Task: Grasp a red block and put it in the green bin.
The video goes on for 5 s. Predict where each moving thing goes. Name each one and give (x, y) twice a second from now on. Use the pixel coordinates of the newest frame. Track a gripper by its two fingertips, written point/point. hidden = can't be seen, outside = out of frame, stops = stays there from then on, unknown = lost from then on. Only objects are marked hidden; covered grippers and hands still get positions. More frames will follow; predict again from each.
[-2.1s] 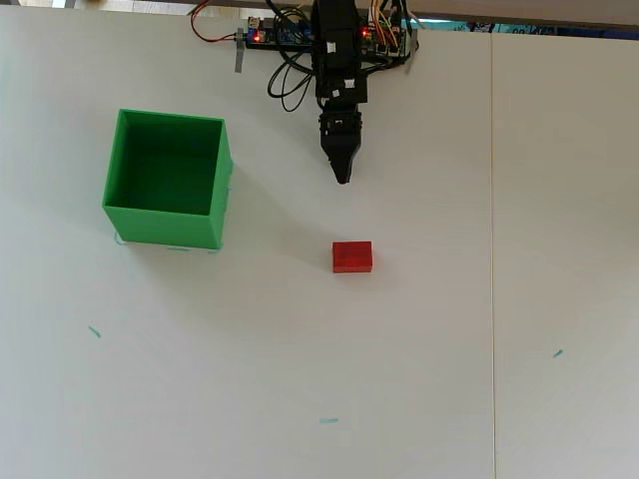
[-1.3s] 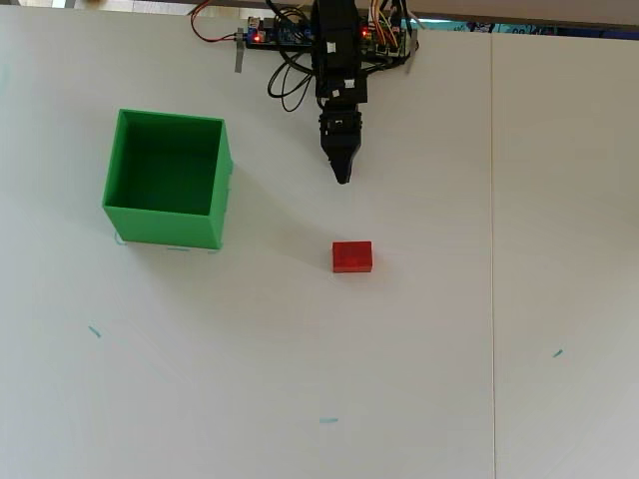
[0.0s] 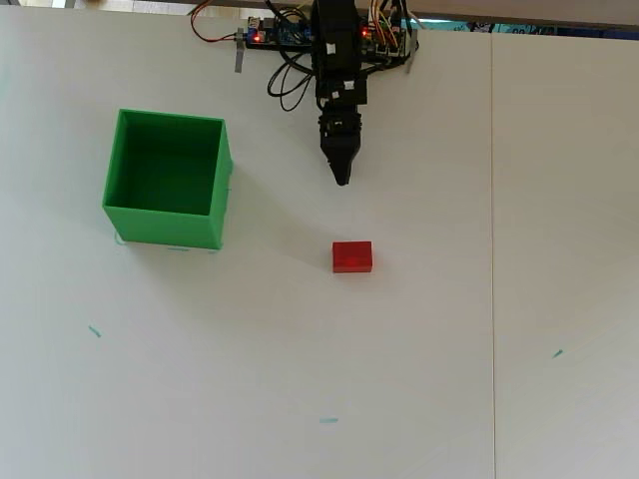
black robot gripper: (342, 184)/(342, 181) (337, 166)/(337, 163) (363, 200)/(361, 192) (371, 229)/(366, 214) (370, 236)/(368, 217) (369, 251)/(367, 228) (371, 264)/(369, 237) (363, 274)/(362, 242) (364, 280)/(363, 245) (363, 283)/(362, 248) (353, 283)/(354, 251)

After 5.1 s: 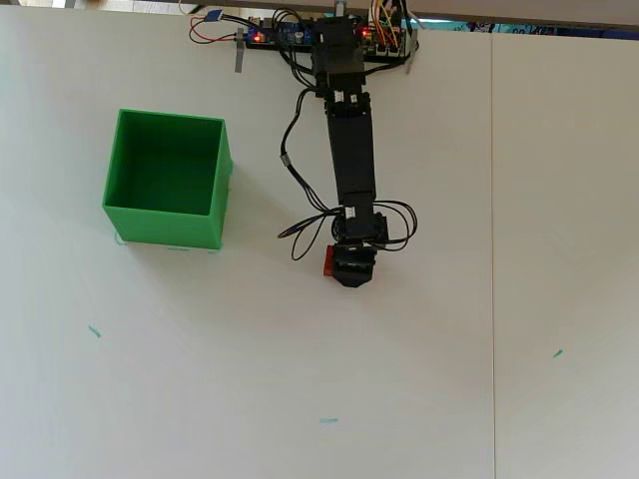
red block: (344, 262) (305, 199) (213, 118) (151, 106) (105, 119) (85, 123) (82, 119) stops
black robot gripper: (350, 283)/(352, 251) (307, 217)/(310, 199) (208, 135)/(221, 123) (140, 123)/(159, 116) (111, 116)/(139, 115) (113, 114)/(144, 116) outside outside outside (321, 165)/(323, 162) (323, 178)/(323, 175)

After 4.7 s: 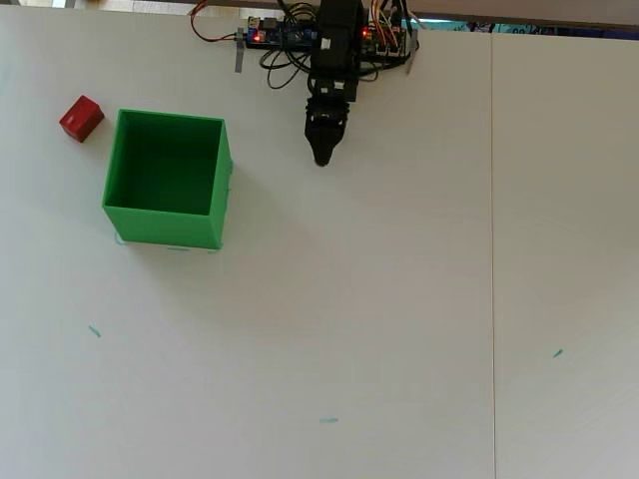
black robot gripper: (321, 165)/(323, 162) (323, 182)/(323, 179) stops

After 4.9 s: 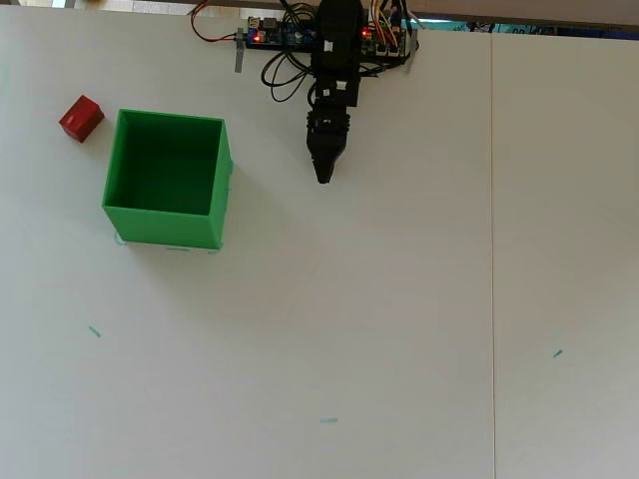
black robot gripper: (323, 182)/(323, 179) (323, 182)/(323, 179) (323, 182)/(323, 179) (323, 182)/(323, 179) (323, 182)/(323, 179) (323, 182)/(323, 179) (312, 183)/(313, 179) (301, 184)/(304, 179) (216, 108)/(241, 108) (90, 62)/(124, 77) (31, 54)/(67, 72)

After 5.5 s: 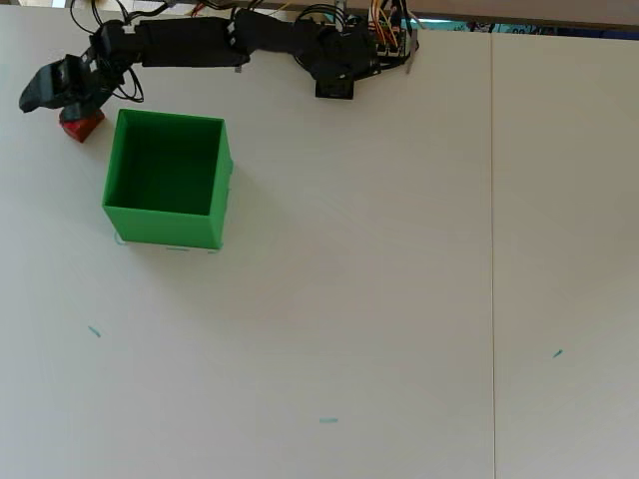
black robot gripper: (23, 108)/(63, 119) (15, 108)/(54, 114) (20, 95)/(59, 108) (49, 98)/(87, 123) (63, 110)/(98, 143) (41, 107)/(72, 141) (43, 124)/(79, 154) (44, 136)/(81, 163) (45, 147)/(83, 172) (44, 150)/(84, 175) (50, 139)/(90, 160)

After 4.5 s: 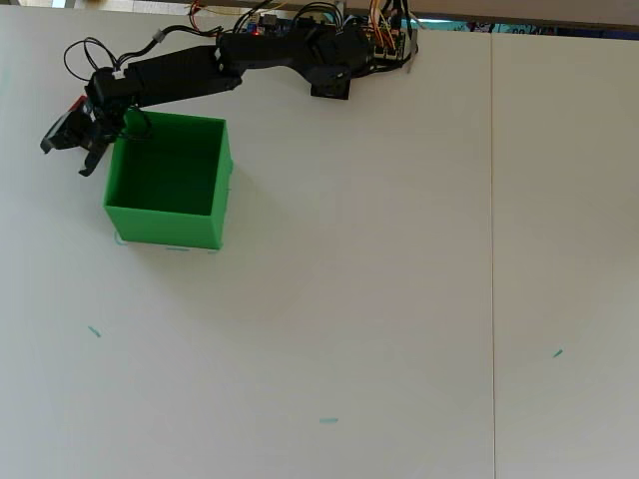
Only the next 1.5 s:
black robot gripper: (44, 150)/(84, 175) (50, 139)/(90, 160) (46, 118)/(86, 139) (32, 94)/(69, 117)

